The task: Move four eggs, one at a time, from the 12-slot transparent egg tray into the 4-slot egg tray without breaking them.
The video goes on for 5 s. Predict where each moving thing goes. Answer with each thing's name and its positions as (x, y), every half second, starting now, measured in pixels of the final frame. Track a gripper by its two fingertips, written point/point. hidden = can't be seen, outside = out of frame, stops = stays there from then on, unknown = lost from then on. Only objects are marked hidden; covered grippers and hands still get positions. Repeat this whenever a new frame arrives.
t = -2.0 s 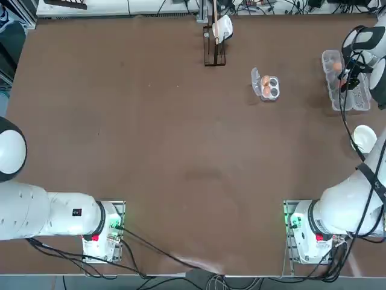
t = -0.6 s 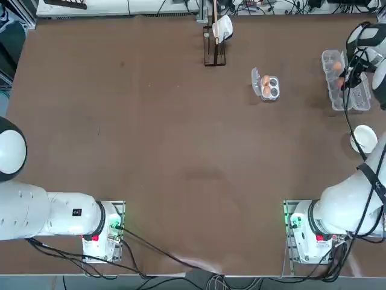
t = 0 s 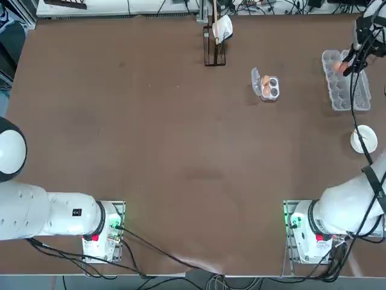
brown egg: (344, 68) (325, 62) (308, 65) (295, 73) (286, 83) (279, 88) (280, 86) (279, 88) stops
right gripper: (344, 74)/(344, 62) (325, 68)/(326, 58) (306, 68)/(309, 61) (292, 75)/(297, 70) (282, 85)/(288, 80) (276, 90)/(282, 84) (276, 89)/(282, 83) (276, 91)/(282, 84) stops

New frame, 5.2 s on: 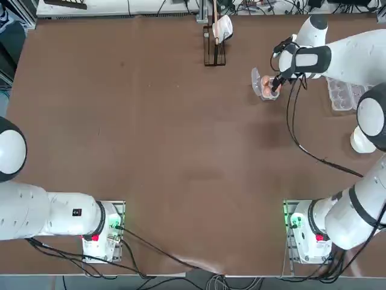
right gripper: (273, 91)/(279, 85) (272, 91)/(279, 84) (274, 89)/(282, 80) (287, 81)/(294, 73) (306, 78)/(311, 69) (319, 78)/(323, 65) (332, 73)/(333, 57) (338, 70)/(338, 53) (340, 69)/(338, 53) (340, 69)/(337, 53) (338, 71)/(335, 55)

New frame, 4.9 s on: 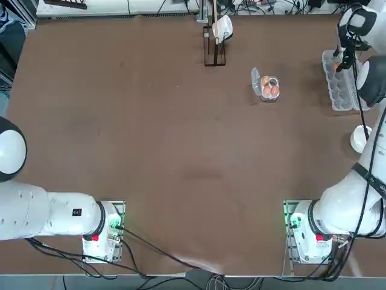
brown egg: (337, 66) (337, 66) (337, 66) (337, 66) (337, 66) (337, 64) (332, 60) (327, 56) (315, 59) (303, 61) (292, 64)
right gripper: (338, 71)/(335, 55) (339, 71)/(335, 56) (338, 73)/(335, 59) (338, 73)/(335, 61) (338, 72)/(335, 61) (337, 70)/(335, 58) (333, 65)/(331, 55) (328, 61)/(327, 52) (315, 62)/(316, 54) (301, 63)/(305, 57) (289, 65)/(295, 60)

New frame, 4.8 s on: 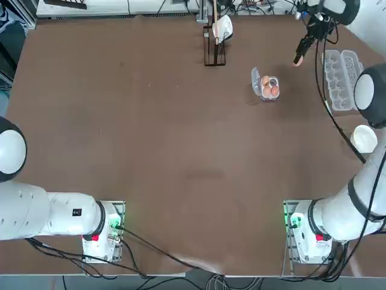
brown egg: (298, 61) (286, 66) (282, 70) (279, 74) (277, 76) (277, 77) (276, 78) (275, 79) stops
right gripper: (296, 63)/(300, 57) (282, 68)/(289, 63) (279, 71)/(286, 66) (276, 74)/(282, 70) (274, 77)/(280, 72) (274, 77)/(280, 73) (273, 78)/(281, 74) (273, 78)/(283, 74) (274, 76)/(286, 72) (280, 66)/(294, 62) (290, 49)/(305, 45)

